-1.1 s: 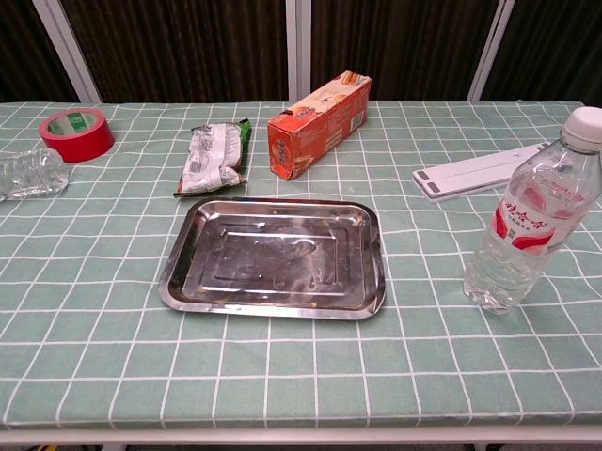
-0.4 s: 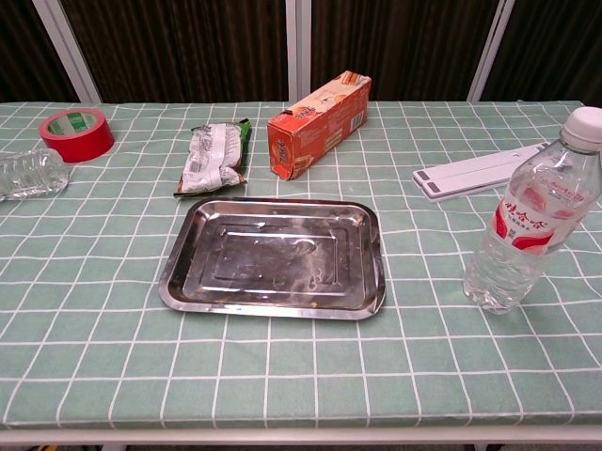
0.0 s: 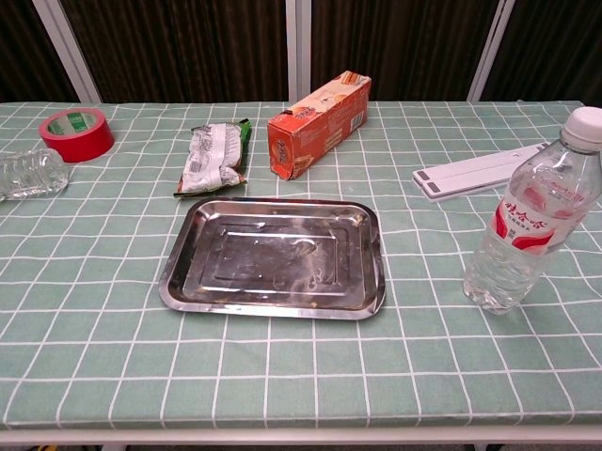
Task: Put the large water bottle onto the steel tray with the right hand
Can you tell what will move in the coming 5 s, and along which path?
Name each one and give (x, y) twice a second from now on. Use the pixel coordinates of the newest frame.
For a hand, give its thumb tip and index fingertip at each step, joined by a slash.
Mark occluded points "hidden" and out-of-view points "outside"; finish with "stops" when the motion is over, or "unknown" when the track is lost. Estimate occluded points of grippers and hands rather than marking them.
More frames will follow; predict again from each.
large clear water bottle with red label and white cap: (533, 216) (533, 216) (529, 217) (533, 219) (560, 137) (521, 107) (499, 93) (509, 89) (456, 99) (458, 82) (418, 115)
right black five-fingered robot hand: outside (553, 268)/(536, 169) (497, 275)/(479, 167) (486, 249)/(474, 228) (519, 163)/(506, 143) (469, 138)/(465, 121) (446, 122)/(445, 108) (454, 117)/(455, 103) (405, 129)/(406, 114) (405, 110)/(405, 95) (370, 142)/(373, 127)

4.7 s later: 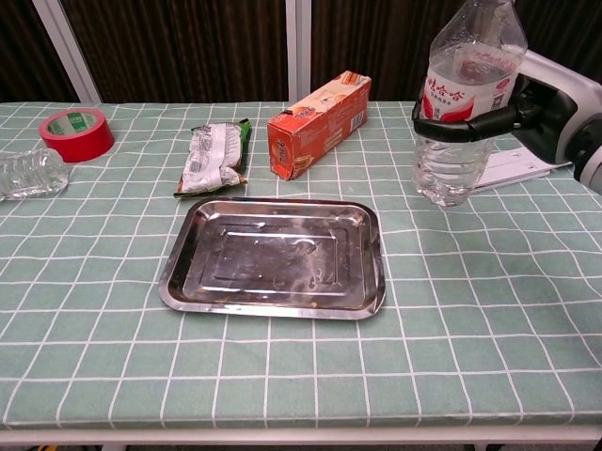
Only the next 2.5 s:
large clear water bottle with red label and white cap: (467, 98) (385, 126) (327, 157) (306, 175) (307, 176) (311, 174)
right black five-fingered robot hand: (415, 127)/(415, 112) (340, 152)/(345, 137) (285, 182)/(292, 161) (269, 208)/(266, 154) (313, 219)/(296, 134) (373, 222)/(345, 123)

